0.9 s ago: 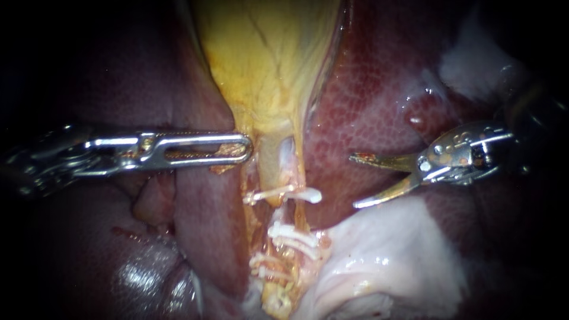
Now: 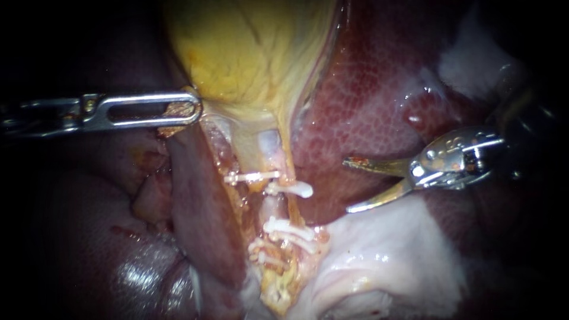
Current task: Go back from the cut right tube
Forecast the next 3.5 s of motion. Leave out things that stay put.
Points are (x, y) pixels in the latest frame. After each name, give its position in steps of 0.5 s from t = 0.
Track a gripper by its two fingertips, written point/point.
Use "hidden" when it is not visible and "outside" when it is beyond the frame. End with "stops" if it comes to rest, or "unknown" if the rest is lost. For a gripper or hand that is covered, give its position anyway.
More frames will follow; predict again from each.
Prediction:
thin tube with white clips: (293, 204) (291, 204) (290, 204) (289, 204) (284, 205) (283, 200) (289, 191) (294, 188)
right scissor gripper: (343, 161)/(347, 210) (310, 193)/(310, 236) (298, 198)/(289, 235) (286, 203)/(272, 235) (274, 209)/(259, 238) (263, 217)/(254, 233) (256, 224)/(252, 227) (254, 224)/(251, 227)

